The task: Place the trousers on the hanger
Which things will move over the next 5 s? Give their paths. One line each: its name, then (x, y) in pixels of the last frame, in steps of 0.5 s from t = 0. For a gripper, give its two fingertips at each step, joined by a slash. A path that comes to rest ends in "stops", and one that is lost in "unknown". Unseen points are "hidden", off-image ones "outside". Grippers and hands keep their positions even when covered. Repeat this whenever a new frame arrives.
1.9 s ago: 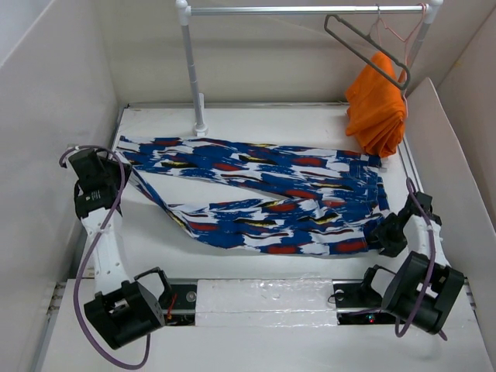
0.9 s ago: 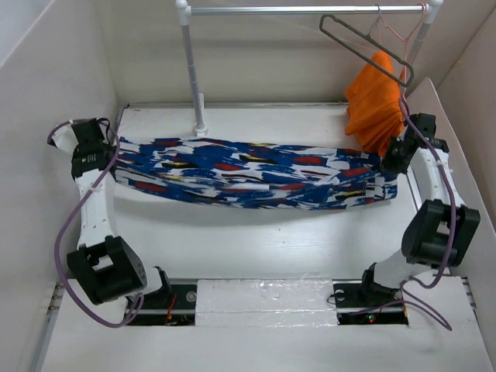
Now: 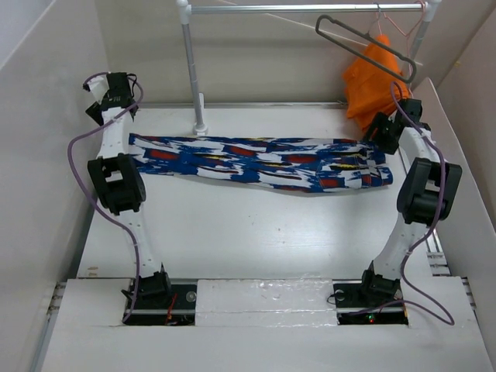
robot's left gripper: (108, 129)/(124, 114) (119, 160)/(132, 145) (140, 166)/(149, 154) (140, 157)/(141, 156) (118, 151)/(134, 136) (123, 182)/(136, 166) (126, 166)/(127, 164) (123, 168)/(133, 152) (125, 161)/(125, 160) (113, 168)/(117, 161) (113, 169)/(122, 152)
robot's right gripper: (362, 141)/(377, 149) (373, 160)/(377, 162) (367, 181)/(382, 189) (363, 186)/(376, 193) (360, 185)/(374, 192) (366, 184)/(380, 190) (366, 187)/(368, 187) (365, 186)/(369, 189) (367, 190)/(367, 190) (369, 198)/(369, 198) (369, 196)/(385, 204)

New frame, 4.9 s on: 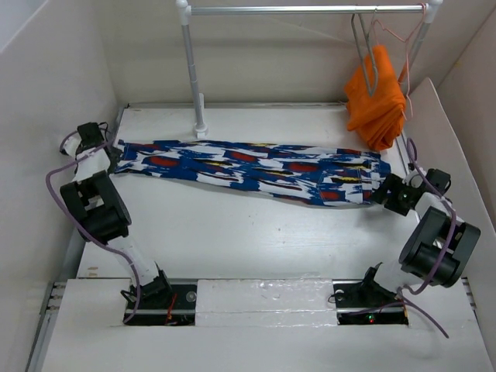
blue patterned trousers: (265, 171) (265, 170) (268, 184) (270, 194) (262, 189) (279, 185) (280, 187) (247, 196) (219, 203) stops
robot's left gripper: (107, 179)/(116, 161) (162, 158)/(171, 148) (145, 184)/(150, 172) (212, 163)/(213, 162) (240, 201)/(242, 201) (274, 216)/(276, 216) (295, 230)/(297, 230) (163, 143)/(165, 141) (152, 149)/(158, 144) (171, 192)/(175, 187) (175, 162)/(176, 160)
robot's right gripper: (369, 197)/(384, 205) (369, 195)/(369, 195) (389, 216)/(392, 218) (386, 213)/(399, 226) (381, 195)/(381, 195) (380, 151)/(382, 151) (349, 132)/(351, 131) (229, 138)/(230, 137) (203, 207)/(212, 198) (277, 221)/(277, 221) (275, 182)/(282, 175)

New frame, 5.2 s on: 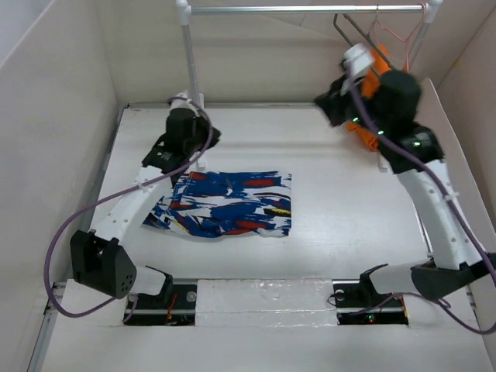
grey hanger: (367, 51) (367, 50) (367, 50) (353, 50) (365, 51) (321, 123) (309, 144) (314, 153) (302, 194) (288, 199) (286, 199)
robot's left gripper: (216, 133)/(218, 132) (261, 169)/(265, 169) (260, 176)/(266, 176) (258, 172)/(271, 171) (273, 142)/(289, 142) (302, 130)/(315, 126) (314, 140)/(320, 137) (311, 165)/(313, 163) (298, 199)/(300, 198) (284, 203)/(286, 202) (281, 204)/(283, 203)
robot's right gripper: (313, 101)/(313, 101) (389, 45)/(417, 34) (383, 66)/(392, 62) (372, 61)/(372, 61) (381, 63)/(381, 63) (340, 135)/(340, 135) (323, 149)/(323, 149) (306, 190)/(322, 179) (305, 200)/(305, 200) (290, 202)/(295, 200) (286, 201)/(287, 201)

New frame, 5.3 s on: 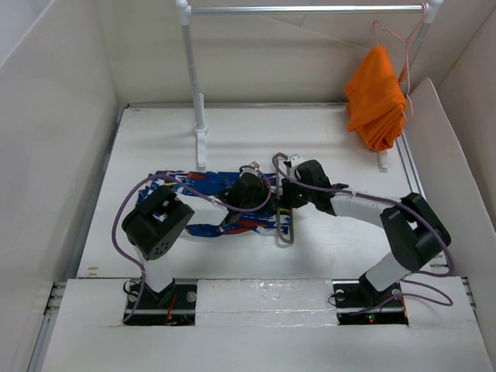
blue patterned trousers: (217, 204) (216, 204) (227, 203) (254, 200) (268, 199) (265, 198) (267, 195) (271, 196) (262, 177) (268, 154) (298, 138)
grey hanger: (284, 198) (284, 198) (279, 195) (270, 190) (265, 190) (264, 186) (272, 175) (279, 171) (273, 149) (277, 123) (299, 102)
robot's left gripper: (279, 204)/(281, 203) (278, 205)/(280, 204) (276, 201)/(278, 200) (266, 196)/(268, 196) (259, 197)/(261, 197) (261, 193)/(264, 192) (272, 178)/(275, 178) (280, 177)/(282, 177) (273, 169)/(276, 168) (268, 112)/(284, 107) (258, 103)/(272, 100)
robot's right gripper: (281, 202)/(286, 200) (278, 204)/(287, 201) (284, 199)/(284, 199) (334, 184)/(334, 184) (337, 188)/(337, 188) (333, 191)/(333, 191) (311, 177)/(326, 171) (263, 202)/(276, 195) (266, 194)/(267, 194) (278, 159)/(279, 159) (319, 108)/(320, 109)

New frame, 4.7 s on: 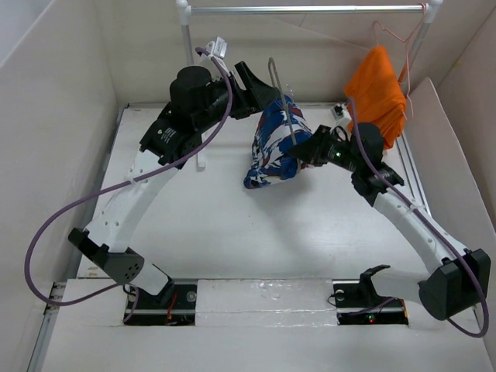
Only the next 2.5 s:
blue patterned trousers: (277, 144) (316, 133) (330, 117) (358, 89) (363, 93) (348, 86)
grey hanger: (285, 113) (311, 92) (335, 71) (367, 43) (371, 48) (359, 68)
robot's left gripper: (263, 96)/(279, 92) (257, 115)/(271, 111) (255, 125)/(269, 122) (255, 128)/(269, 125) (254, 135)/(268, 132) (248, 139)/(266, 136)
robot's right gripper: (288, 148)/(289, 148) (330, 96)/(331, 97) (350, 80)/(351, 81) (393, 47)/(394, 48) (398, 51)/(398, 51) (385, 54)/(402, 64)

